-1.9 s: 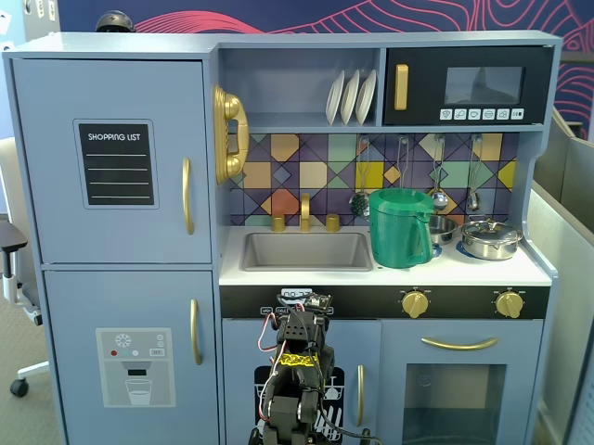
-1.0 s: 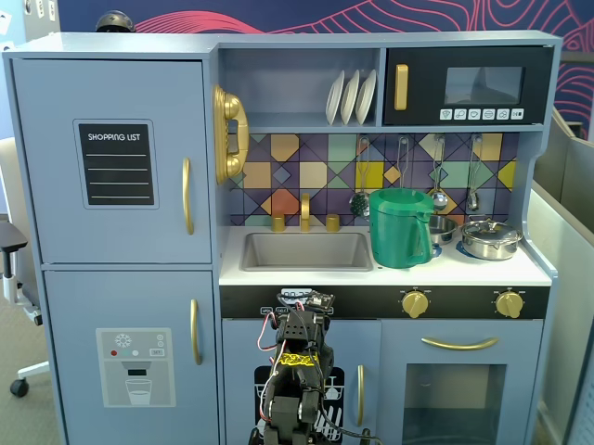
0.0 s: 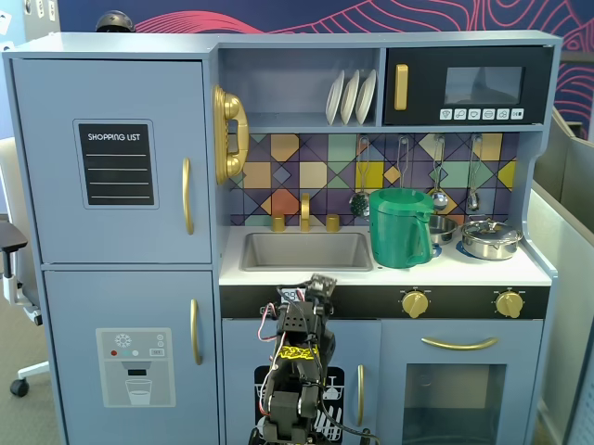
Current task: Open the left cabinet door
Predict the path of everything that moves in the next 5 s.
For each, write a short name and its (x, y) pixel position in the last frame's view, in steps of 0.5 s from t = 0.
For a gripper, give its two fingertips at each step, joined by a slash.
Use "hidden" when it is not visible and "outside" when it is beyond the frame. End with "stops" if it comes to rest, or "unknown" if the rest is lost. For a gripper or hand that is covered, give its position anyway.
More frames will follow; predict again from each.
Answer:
gripper: (321, 367)/(315, 365) (326, 308)/(319, 306) (320, 250)/(314, 249) (297, 209)/(290, 210) (266, 203)/(259, 205) (232, 209)/(218, 216) (199, 208)/(186, 217) (184, 199)/(171, 208) (200, 193)/(187, 201) (191, 201)/(179, 208) (169, 204)/(158, 211)

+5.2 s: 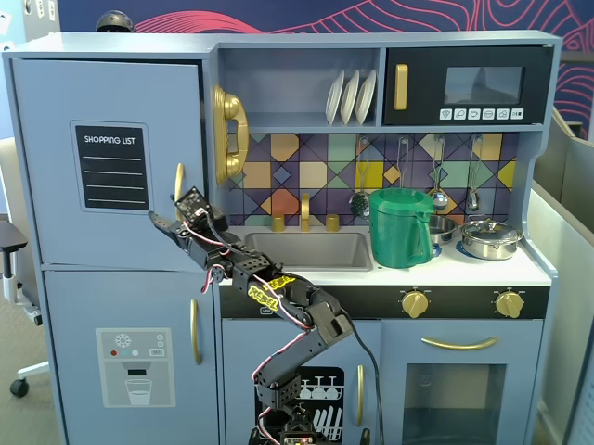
blue cabinet door with shopping list: (114, 166) (110, 169) (107, 172) (107, 172) (107, 172) (107, 172) (97, 175) (84, 179) (71, 184) stops
gripper: (161, 202)/(151, 210) (140, 212)/(131, 221) (174, 203)/(164, 212) (225, 198)/(214, 204) (244, 217)/(235, 221) (212, 216)/(204, 221) (181, 215)/(173, 221) (147, 223)/(139, 230) (119, 237)/(112, 246) (215, 229)/(206, 234) (294, 314)/(285, 313)

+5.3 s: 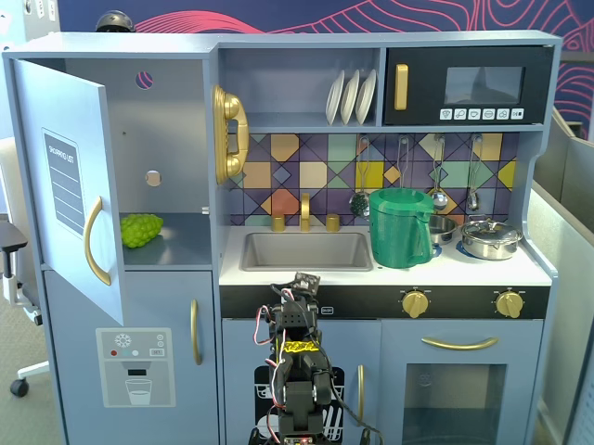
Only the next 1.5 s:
gripper: (303, 357)/(294, 355) (310, 388)/(302, 386) (311, 394)/(306, 392) unknown

